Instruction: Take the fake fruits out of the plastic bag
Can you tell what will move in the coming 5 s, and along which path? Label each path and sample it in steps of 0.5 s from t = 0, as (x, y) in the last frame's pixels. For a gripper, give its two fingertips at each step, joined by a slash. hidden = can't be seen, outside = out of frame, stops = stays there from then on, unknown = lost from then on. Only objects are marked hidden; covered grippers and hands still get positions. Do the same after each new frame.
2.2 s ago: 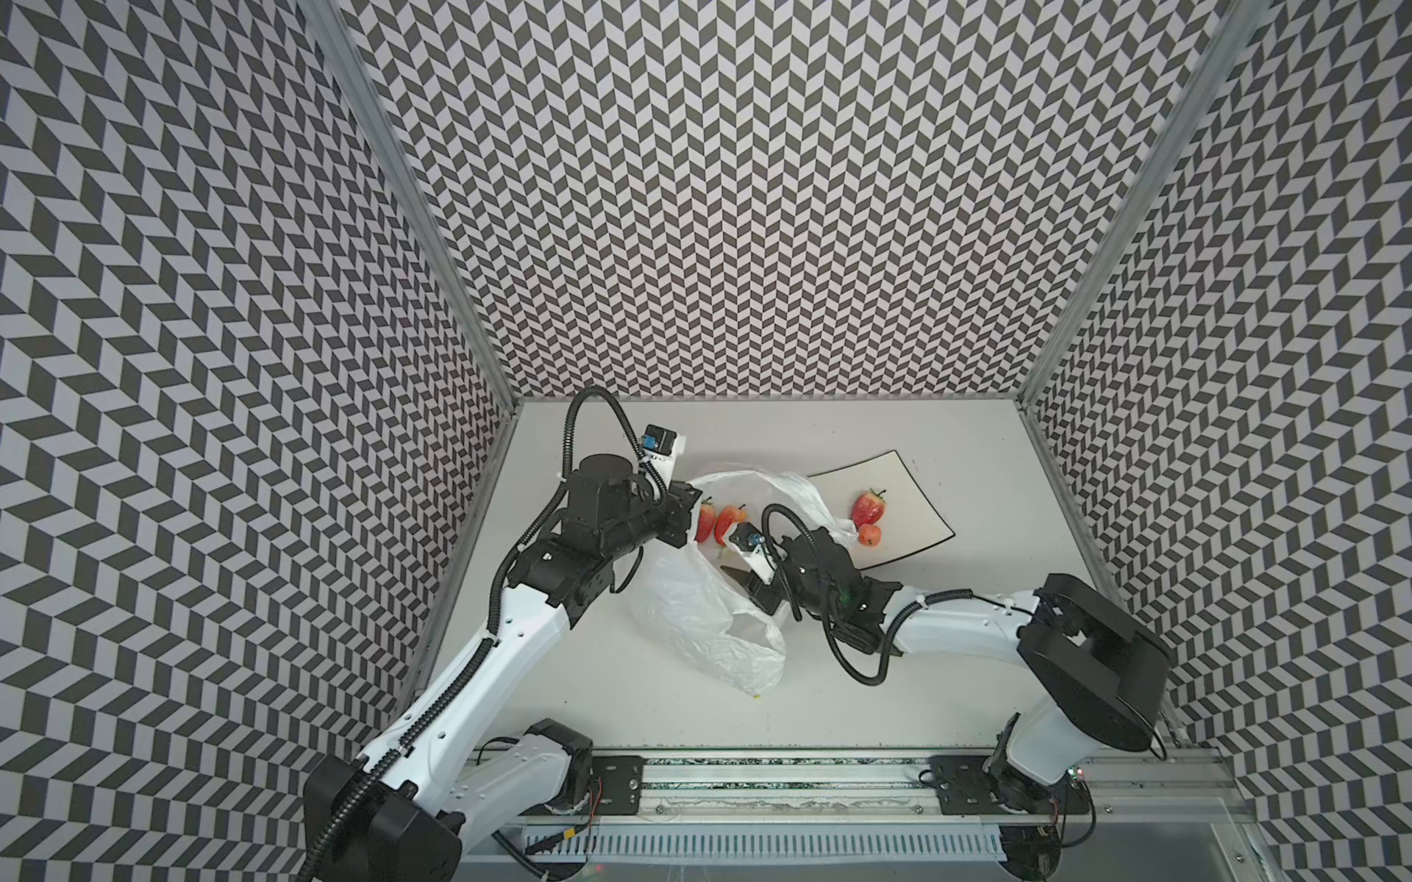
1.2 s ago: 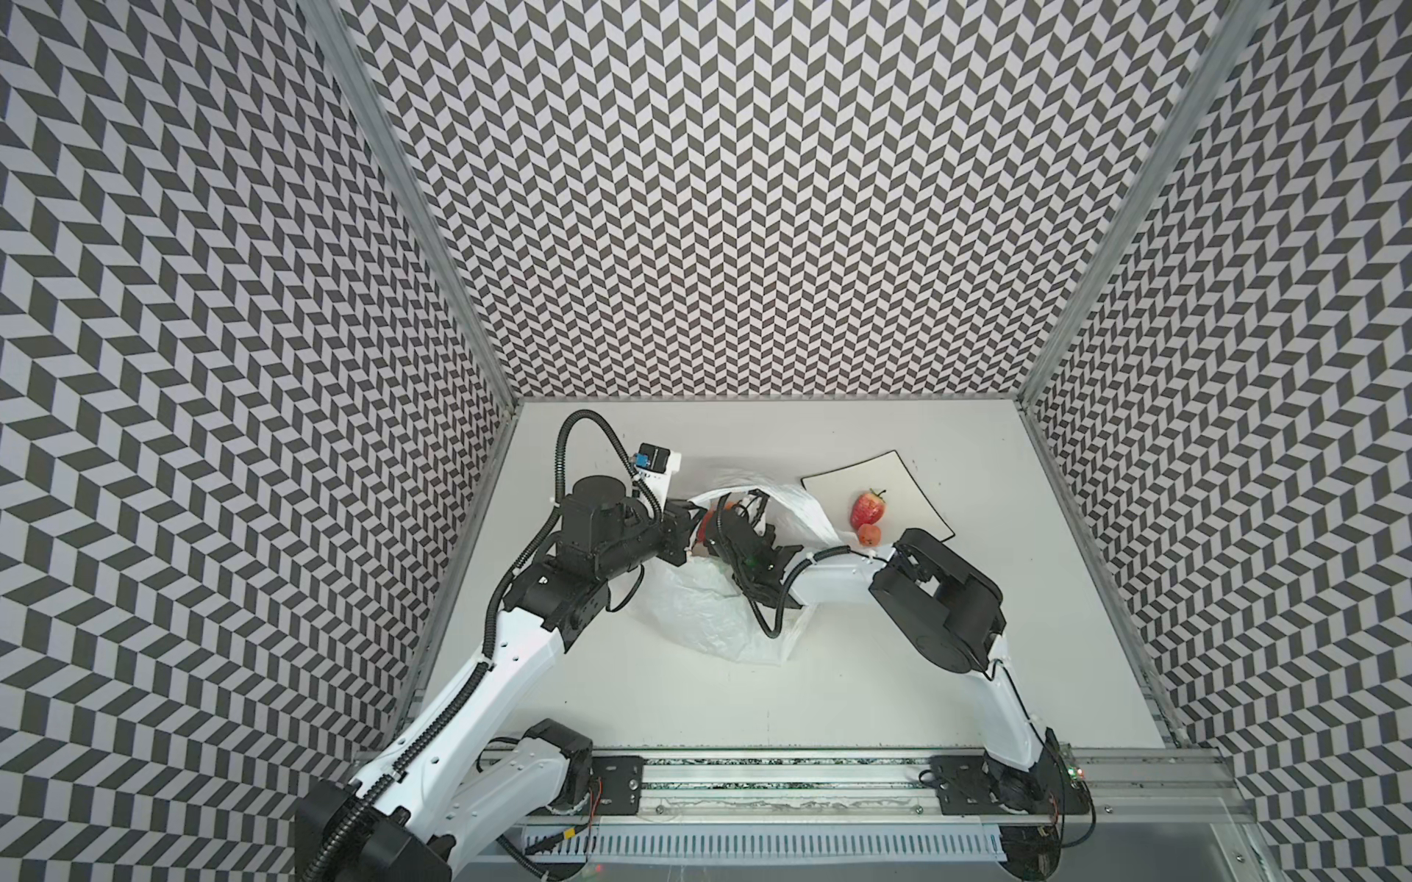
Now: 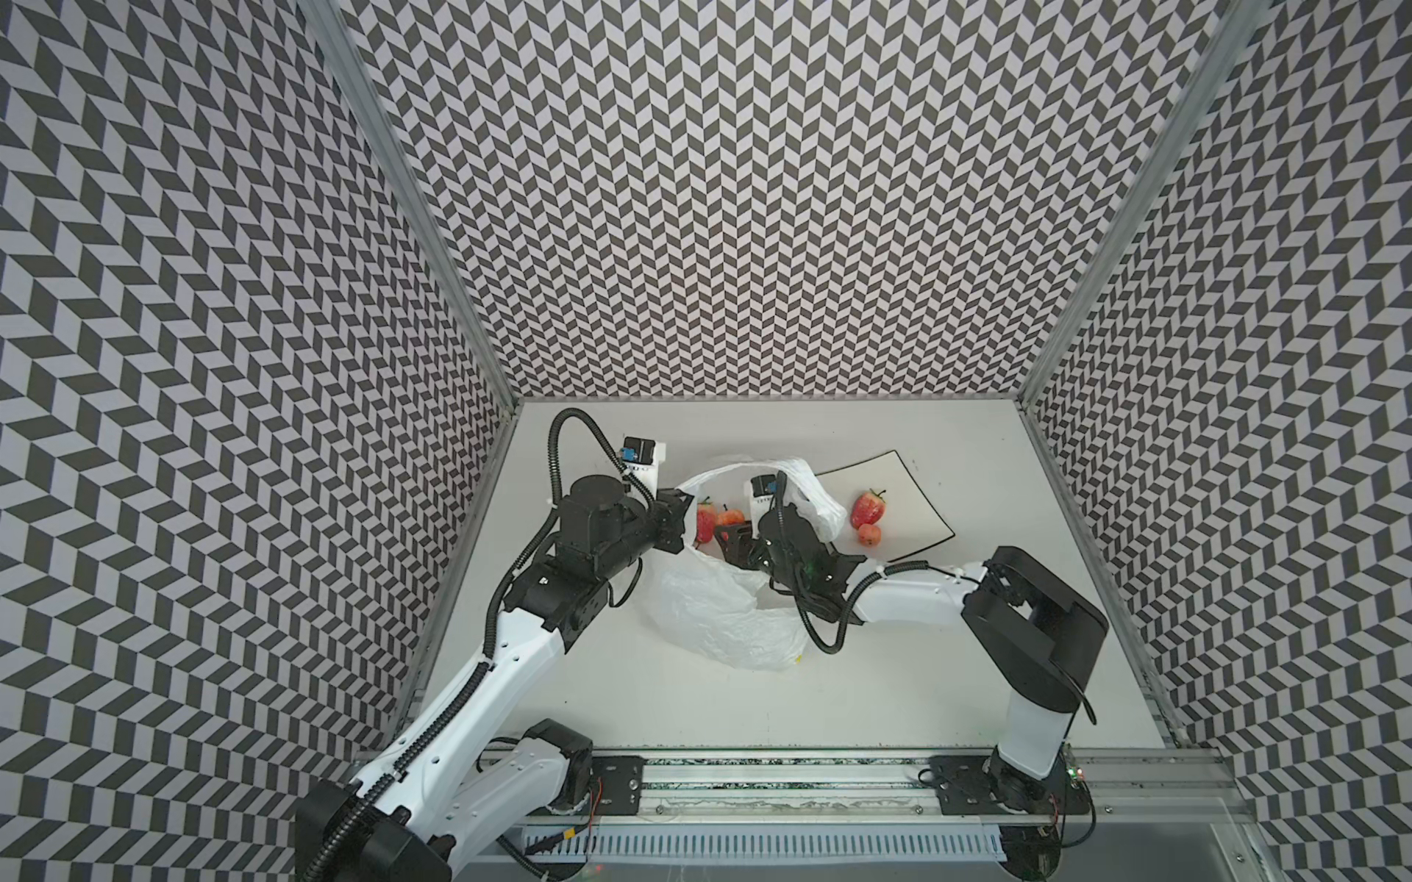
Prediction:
red-orange fake apple: (730, 523) (730, 523) (783, 498) (889, 453) (910, 504) (894, 509) (889, 514) (891, 514) hidden (891, 514) (891, 514)
robot's right gripper: (716, 530)/(737, 525) (717, 536)/(734, 520) (768, 513)/(787, 492) (882, 456)/(905, 456) (903, 501)/(924, 509) (884, 508)/(904, 515) (884, 498)/(914, 507) (852, 473)/(872, 465) (757, 513)/(770, 490) (726, 509)/(734, 497) (718, 601)/(725, 573)

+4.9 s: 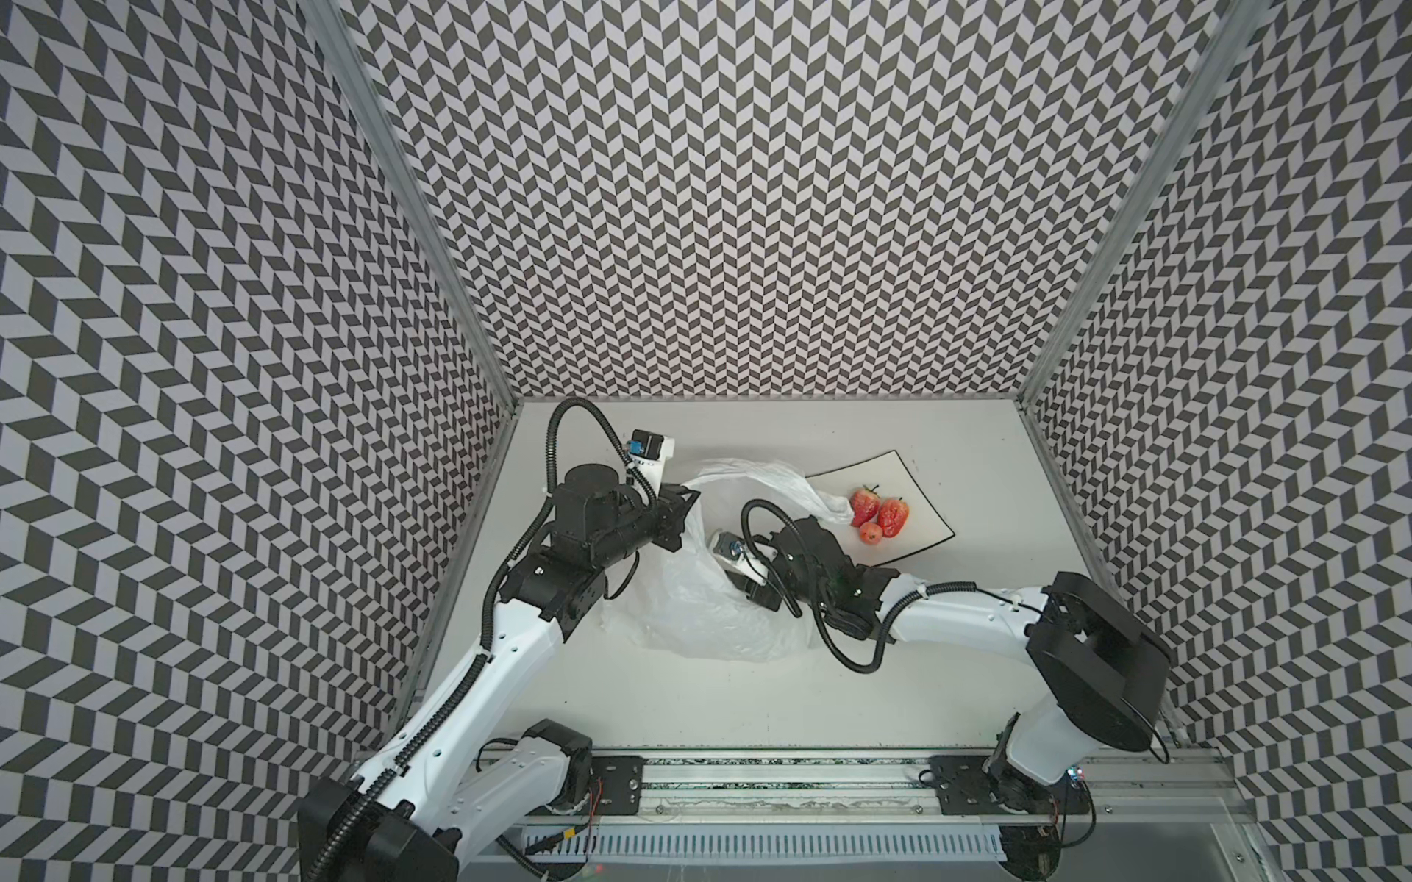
red and yellow fake strawberry: hidden hidden hidden (706, 520) (706, 520) hidden hidden hidden hidden (746, 536) (776, 539)
robot's left gripper: (699, 488)/(699, 489) (718, 487)/(719, 488) (721, 496)/(722, 497) (699, 482)/(700, 482) (707, 485)/(707, 485) (716, 494)/(716, 495) (726, 497)/(727, 497) (740, 499)/(740, 500) (731, 492)/(732, 492) (708, 489)/(709, 490) (698, 490)/(698, 490)
robot's right gripper: (722, 573)/(731, 549) (706, 586)/(719, 560) (726, 556)/(747, 549) (732, 581)/(736, 575) (734, 533)/(743, 523) (731, 523)/(739, 510) (705, 528)/(732, 516) (680, 525)/(715, 519) (698, 533)/(719, 528) (720, 529)/(741, 521) (751, 542)/(771, 528)

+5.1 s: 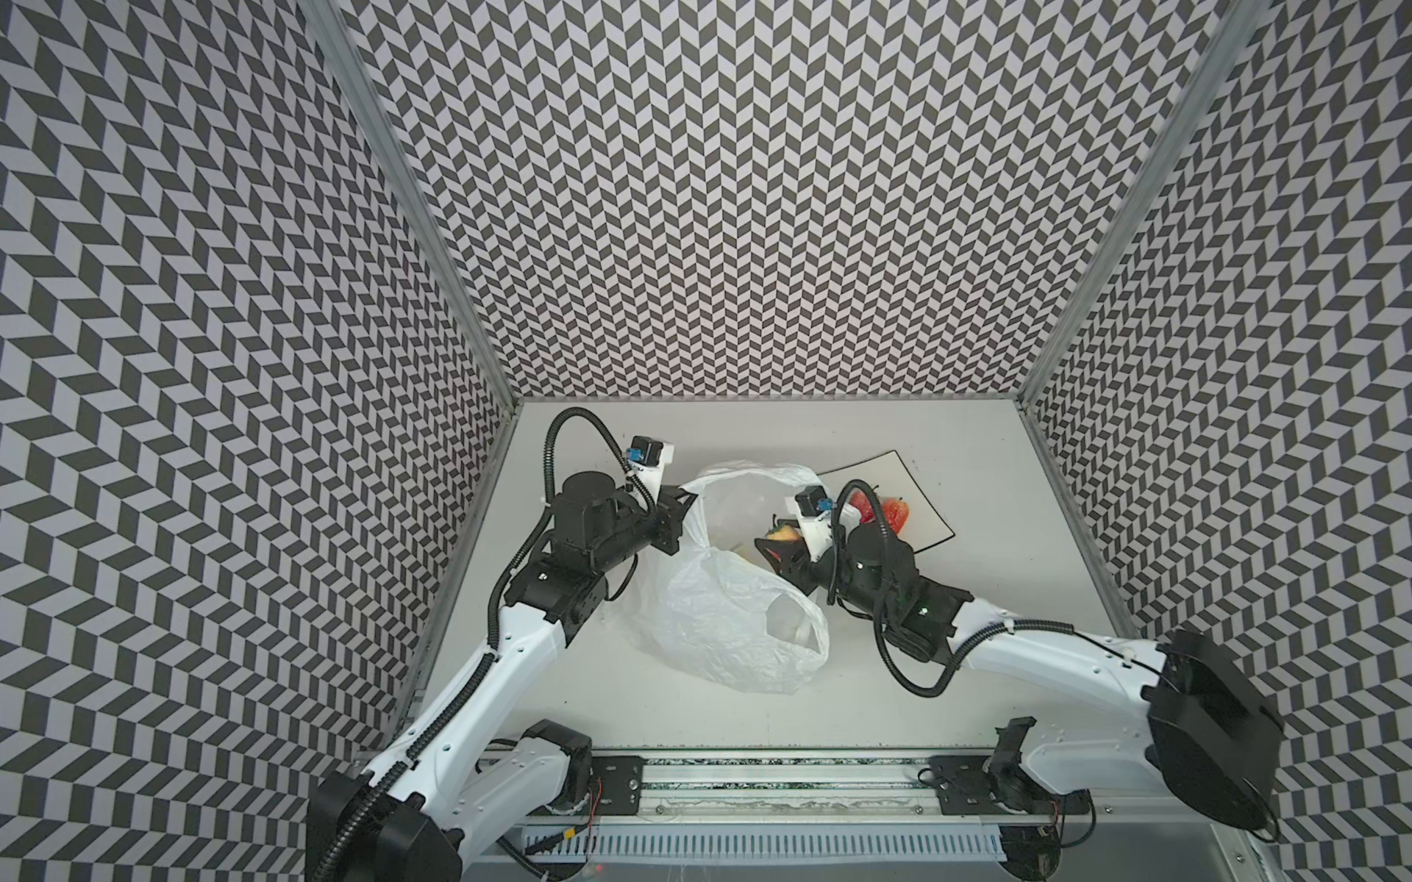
white plastic bag: (726, 578) (730, 577) (734, 576) (735, 576) (735, 576) (735, 576) (735, 576) (734, 576) (729, 576) (721, 571) (717, 540)
red and yellow fake strawberry: (783, 540) (838, 525) (921, 494) (901, 470) (890, 465) (887, 474) (887, 478) (887, 478) hidden hidden hidden
robot's left gripper: (697, 490)/(698, 490) (696, 490)/(696, 490) (697, 489)/(698, 490) (699, 491)/(700, 491) (699, 490)/(700, 490) (702, 491)/(703, 492) (703, 489)/(704, 489) (704, 489)/(704, 489) (704, 489)/(704, 490) (702, 467)/(702, 468) (698, 416)/(730, 432)
robot's right gripper: (756, 543)/(774, 527) (805, 522)/(824, 502) (923, 463)/(948, 467) (882, 459)/(903, 456) (875, 453)/(894, 448) (869, 468)/(892, 463) (869, 450)/(898, 443) (856, 447)/(885, 424) (779, 507)/(805, 474) (772, 501)/(773, 499) (765, 489)/(766, 488)

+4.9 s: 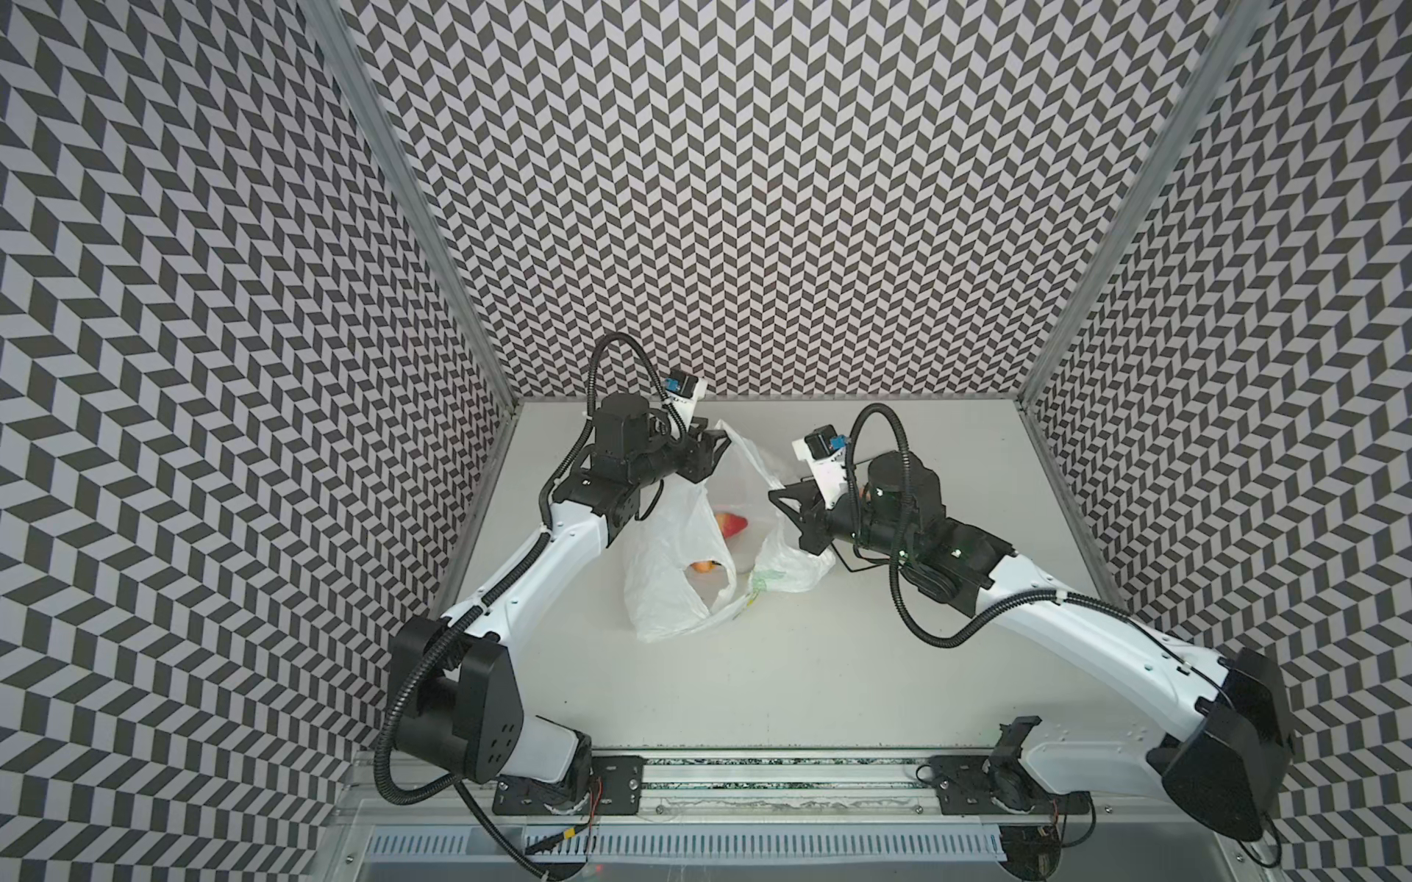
robot's left gripper: (710, 422)/(733, 433) (654, 445)/(695, 456) (727, 567)/(748, 574) (722, 557)/(743, 583) (726, 580)/(731, 620) (729, 592)/(729, 633) (722, 618)/(721, 646) (720, 601)/(720, 602) (688, 543)/(689, 544) (696, 556)/(697, 557) (689, 566)/(690, 567)
robot's right gripper: (768, 496)/(769, 495) (757, 490)/(758, 489) (755, 497)/(756, 496) (764, 488)/(765, 487) (766, 487)/(767, 487) (770, 487)/(771, 487) (774, 483)/(775, 483) (783, 482)/(785, 482) (793, 484)/(801, 483) (853, 476)/(884, 466) (731, 517)/(740, 504)

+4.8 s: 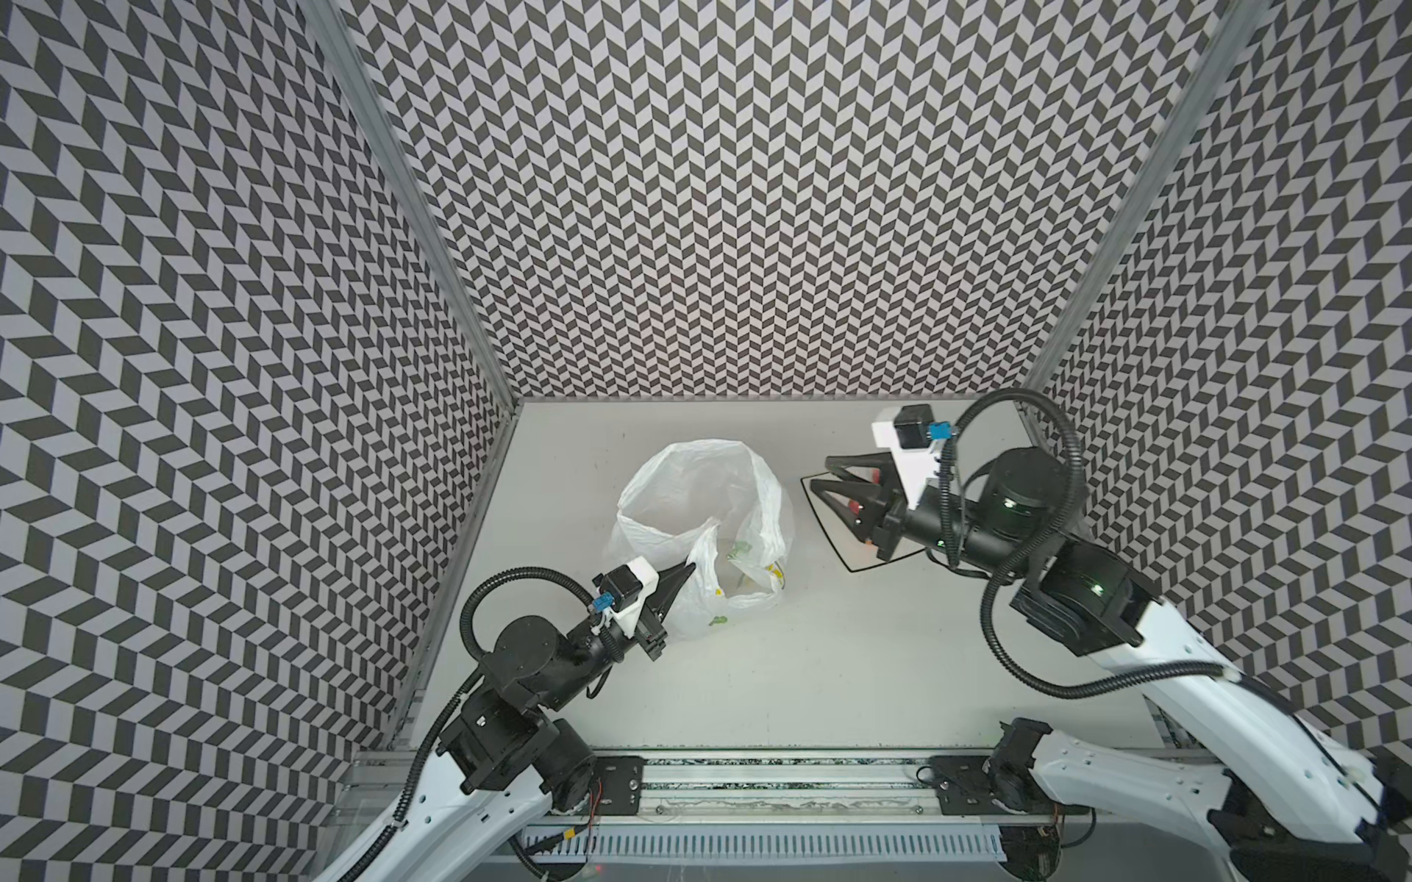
white plastic bag: (702, 534) (691, 545) (689, 554) (687, 563) (682, 569) (688, 562) (713, 546) (719, 546) (718, 533) (717, 512) (722, 505)
robot's left gripper: (695, 563)/(696, 564) (673, 565)/(674, 565) (660, 564)/(661, 565) (659, 569)/(660, 569) (654, 569)/(655, 570) (644, 566)/(645, 566) (652, 564)/(653, 564) (641, 571)/(662, 571) (637, 563)/(671, 562) (659, 526)/(714, 543) (721, 534)/(766, 588)
robot's right gripper: (806, 485)/(819, 466) (703, 528)/(709, 522) (652, 570)/(672, 550) (644, 575)/(674, 553) (648, 577)/(665, 564) (665, 551)/(676, 544) (713, 506)/(721, 502) (723, 520)/(730, 517) (725, 490)/(733, 487) (709, 475)/(717, 473) (709, 477)/(717, 474)

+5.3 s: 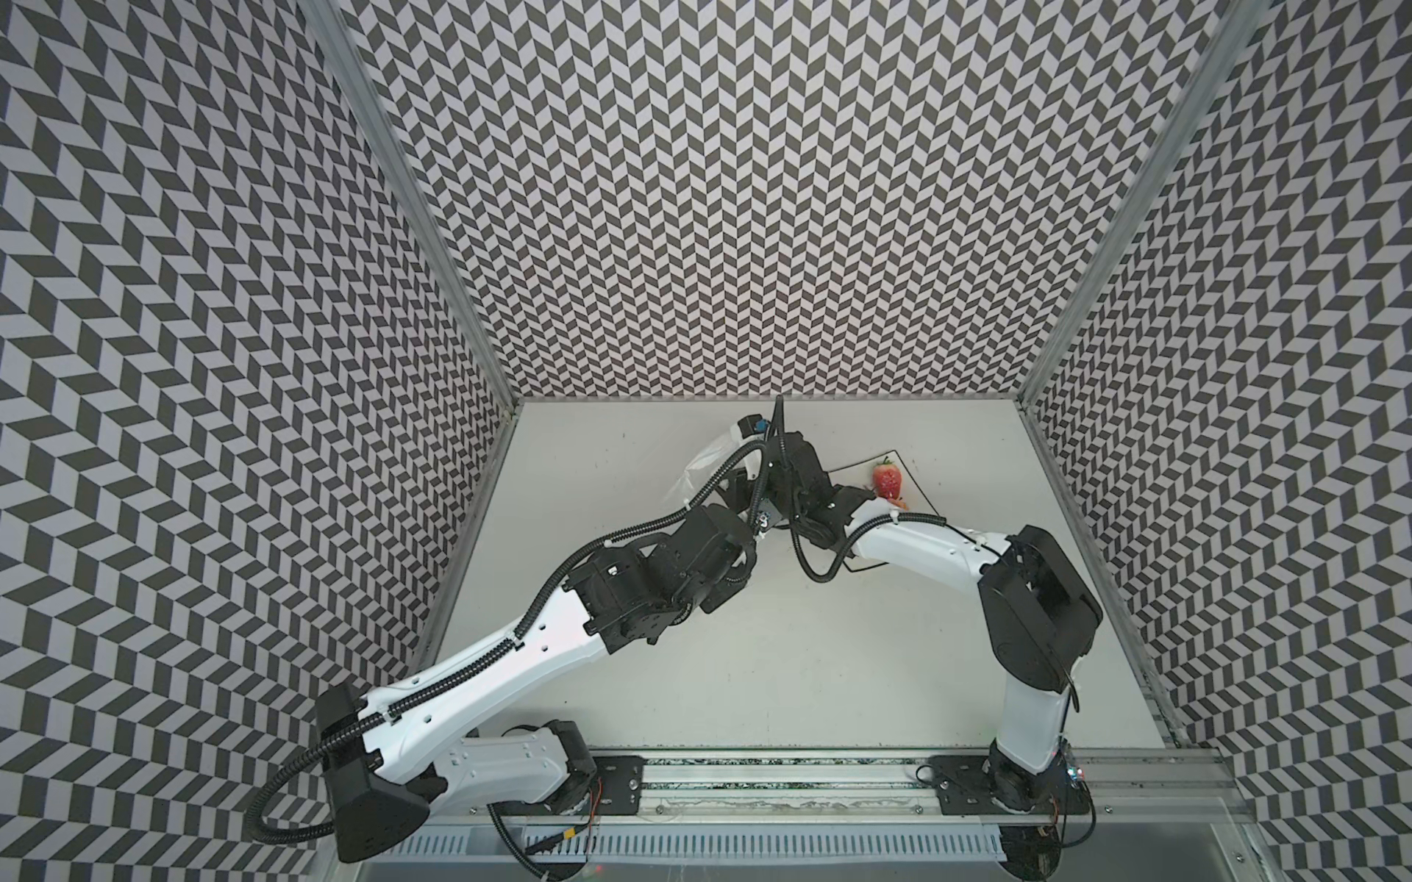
white plastic bag: (724, 503) (728, 528) (734, 545) (731, 550) (736, 551) (739, 542) (734, 540) (727, 539) (714, 539) (710, 545) (720, 558)
robot's left gripper: (713, 529)/(735, 559) (641, 521)/(642, 521) (660, 557)/(661, 557) (673, 569)/(674, 569) (670, 575)/(671, 575) (674, 588)/(675, 588) (676, 590)/(676, 590) (667, 583)/(668, 583) (656, 566)/(656, 566) (656, 568)/(656, 568) (662, 577)/(662, 577)
robot's right gripper: (712, 481)/(721, 479) (746, 495)/(756, 491) (776, 568)/(803, 546) (742, 559)/(756, 540) (707, 550)/(729, 537) (730, 519)/(764, 509) (727, 510)/(751, 505) (720, 510)/(737, 503) (704, 542)/(713, 528) (716, 556)/(724, 541) (712, 589)/(731, 569)

